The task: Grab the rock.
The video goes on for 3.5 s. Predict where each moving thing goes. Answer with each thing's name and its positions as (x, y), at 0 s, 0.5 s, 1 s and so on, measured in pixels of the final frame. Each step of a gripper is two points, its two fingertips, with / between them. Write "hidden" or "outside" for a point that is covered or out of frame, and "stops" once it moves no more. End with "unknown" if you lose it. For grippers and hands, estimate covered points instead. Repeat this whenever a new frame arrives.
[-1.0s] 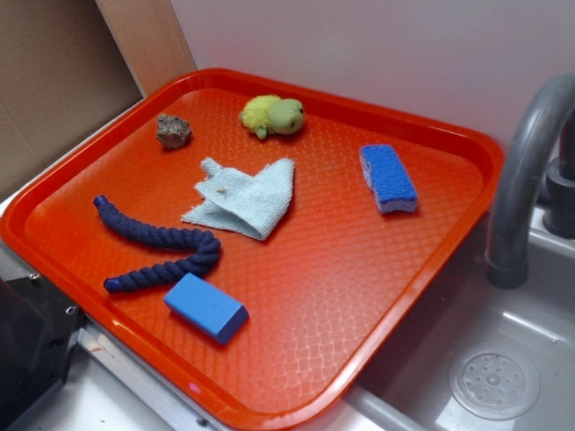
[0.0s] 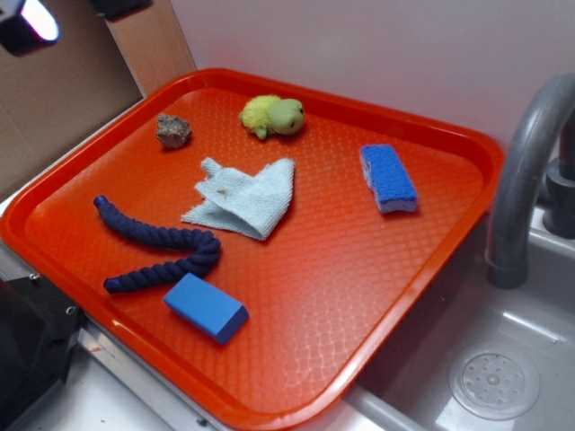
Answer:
gray-brown rock: (173, 131) (173, 131) (173, 131) (173, 131) (187, 119) (185, 116) (172, 99) (163, 80)
robot's right gripper: (58, 34)/(130, 7) (129, 77)/(197, 43) (179, 109)/(231, 82) (153, 134)/(200, 107) (178, 143)/(220, 114) (183, 130)/(215, 109) (178, 95)/(219, 87) (165, 67)/(206, 76)

